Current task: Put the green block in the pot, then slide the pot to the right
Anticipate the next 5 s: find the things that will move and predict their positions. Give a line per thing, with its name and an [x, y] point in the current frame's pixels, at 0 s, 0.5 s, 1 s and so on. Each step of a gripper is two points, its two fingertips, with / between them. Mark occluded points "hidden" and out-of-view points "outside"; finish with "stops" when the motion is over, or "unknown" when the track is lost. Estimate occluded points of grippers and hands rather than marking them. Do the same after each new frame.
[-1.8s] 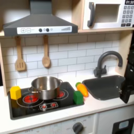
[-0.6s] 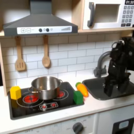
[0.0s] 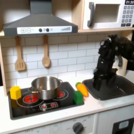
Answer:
green block: [78, 97] [78, 97] [78, 97] [78, 97] [78, 97] [78, 97] [78, 97] [78, 97] [78, 97] [79, 97] [77, 94]
gripper: [97, 89]/[107, 86] [86, 87]/[95, 84] [78, 87]/[88, 84] [75, 90]/[84, 87] [73, 93]/[83, 91] [72, 96]/[82, 94] [72, 98]/[82, 95] [72, 101]/[82, 99] [72, 102]/[81, 100] [75, 101]/[80, 100] [74, 96]/[80, 95]

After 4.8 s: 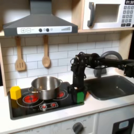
green block: [79, 97] [74, 90] [69, 83] [63, 79] [57, 78] [51, 77] [45, 85] [43, 89] [43, 89] [47, 89] [53, 89]
steel pot: [46, 88] [46, 88] [46, 88] [46, 88] [46, 88] [46, 88] [46, 88] [46, 88] [46, 88] [50, 88] [56, 88]
gripper: [75, 99]/[80, 98] [73, 92]/[78, 91] [65, 83]/[70, 82] [55, 80]/[60, 79] [49, 80]/[54, 78] [45, 79]/[50, 78] [42, 79]/[51, 77] [42, 82]/[52, 80] [44, 87]/[54, 85] [47, 89]/[57, 86] [54, 90]/[64, 88]

